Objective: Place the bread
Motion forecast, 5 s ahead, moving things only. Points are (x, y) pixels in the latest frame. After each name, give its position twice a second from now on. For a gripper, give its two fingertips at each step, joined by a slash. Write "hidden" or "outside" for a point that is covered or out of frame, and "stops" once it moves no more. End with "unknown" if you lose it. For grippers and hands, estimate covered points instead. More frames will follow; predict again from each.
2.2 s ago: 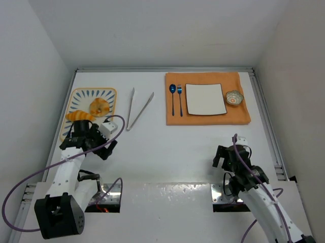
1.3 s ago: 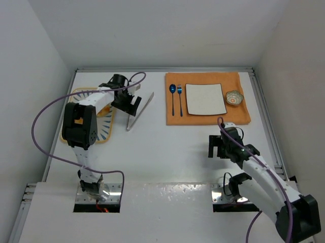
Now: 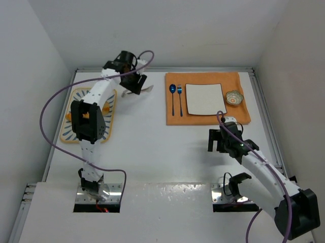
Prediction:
metal tongs: (137, 90) (109, 94) (83, 108) (82, 109) (101, 103) (163, 87) (185, 93) (184, 93) (167, 82) (131, 77) (75, 105)
round bread roll: (100, 107) (100, 107) (100, 107) (99, 103) (118, 95) (184, 83) (203, 90) (201, 91) stops
robot's left gripper: (130, 89)/(138, 93) (83, 96)/(96, 99) (76, 108)/(88, 109) (84, 113)/(90, 113) (81, 107)/(82, 107) (148, 80)/(149, 80) (183, 95)/(184, 96) (179, 93)/(185, 98) (179, 82)/(185, 88) (121, 70)/(128, 74) (63, 111)/(72, 114)
robot's right gripper: (210, 146)/(228, 147) (208, 145)/(226, 145) (206, 145)/(224, 146) (207, 147)/(224, 147) (208, 147)/(225, 147) (215, 148)/(233, 150) (217, 151)/(236, 153) (217, 152)/(235, 153) (211, 152)/(229, 153) (204, 151)/(220, 152) (193, 146)/(207, 144)

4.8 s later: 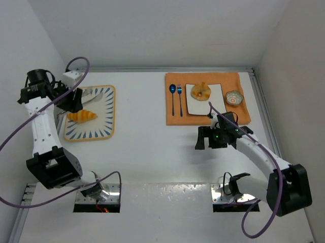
metal tongs: (80, 102) (65, 109) (68, 114) (68, 114) (68, 113) (69, 115) (66, 118) (67, 120) (66, 120) (67, 119) (72, 112)
croissant: (82, 116) (82, 116) (85, 116) (85, 116) (85, 116) (85, 115) (85, 115) (86, 115) (86, 115) (87, 114) (91, 107)
robot's left gripper: (72, 103)/(81, 107) (56, 109)/(63, 114) (59, 115)/(66, 119) (59, 116)/(65, 120) (61, 113)/(67, 117) (60, 115)/(66, 119) (58, 121)/(65, 125) (59, 125)/(65, 128) (61, 127)/(64, 128) (62, 124)/(64, 125) (64, 120)/(67, 120)
robot's right gripper: (196, 148)/(211, 147) (192, 147)/(206, 145) (193, 148)/(207, 145) (194, 147)/(208, 145) (194, 147)/(208, 144) (194, 147)/(209, 144) (195, 148)/(210, 145) (193, 141)/(208, 138) (192, 141)/(207, 138) (192, 139)/(206, 136) (193, 138)/(207, 135)

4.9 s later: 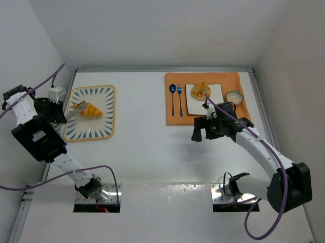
metal tongs: (70, 115) (79, 103) (107, 91) (169, 92) (188, 101) (191, 106) (194, 102) (186, 88) (130, 70) (127, 96) (135, 103)
croissant: (88, 110) (100, 96) (129, 84) (190, 88) (206, 98) (206, 101) stops
robot's left gripper: (64, 121)/(67, 121) (74, 107)/(76, 108) (110, 87)/(111, 89) (172, 87)/(173, 89) (189, 102)/(191, 103) (186, 109)/(191, 111) (189, 100)/(194, 103) (191, 92)/(197, 95) (119, 69)/(126, 68) (124, 103)/(131, 102) (125, 103)/(139, 102)
robot's right gripper: (192, 139)/(207, 136) (197, 134)/(213, 132) (221, 139)/(239, 142) (226, 149)/(244, 152) (227, 149)/(246, 152) (227, 149)/(246, 152) (223, 148)/(241, 151) (220, 147)/(238, 149) (219, 146)/(237, 148) (218, 145)/(236, 148) (217, 148)/(236, 152)

